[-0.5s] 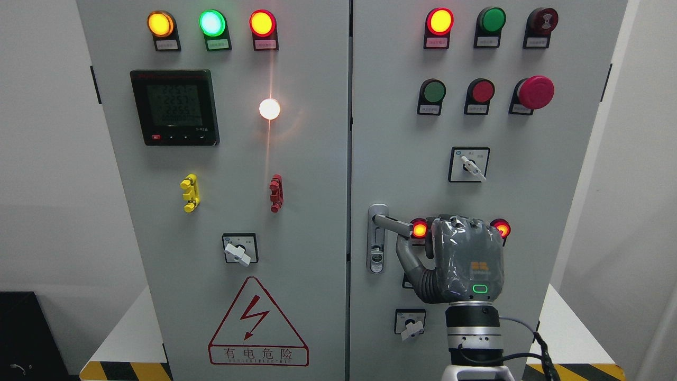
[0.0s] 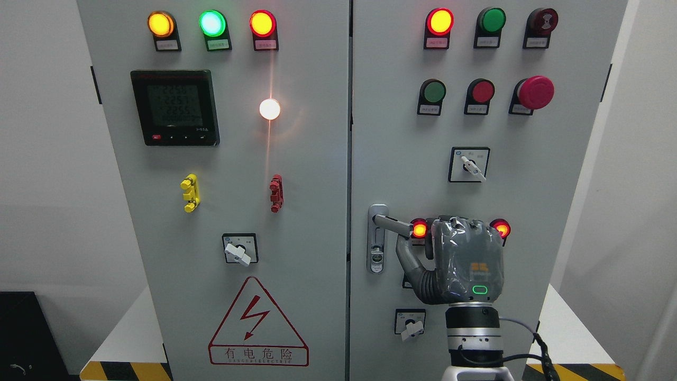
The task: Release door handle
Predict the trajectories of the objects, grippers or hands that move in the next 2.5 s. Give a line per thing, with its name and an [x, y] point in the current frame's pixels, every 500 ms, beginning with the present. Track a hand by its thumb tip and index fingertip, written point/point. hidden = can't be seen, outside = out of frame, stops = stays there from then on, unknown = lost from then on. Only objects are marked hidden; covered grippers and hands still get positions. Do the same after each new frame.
grey five-fingered robot hand: [403, 235]/[426, 222] [401, 236]/[426, 225] [402, 239]/[427, 232] [400, 255]/[425, 245] [395, 287]/[421, 268] [400, 310]/[419, 266]

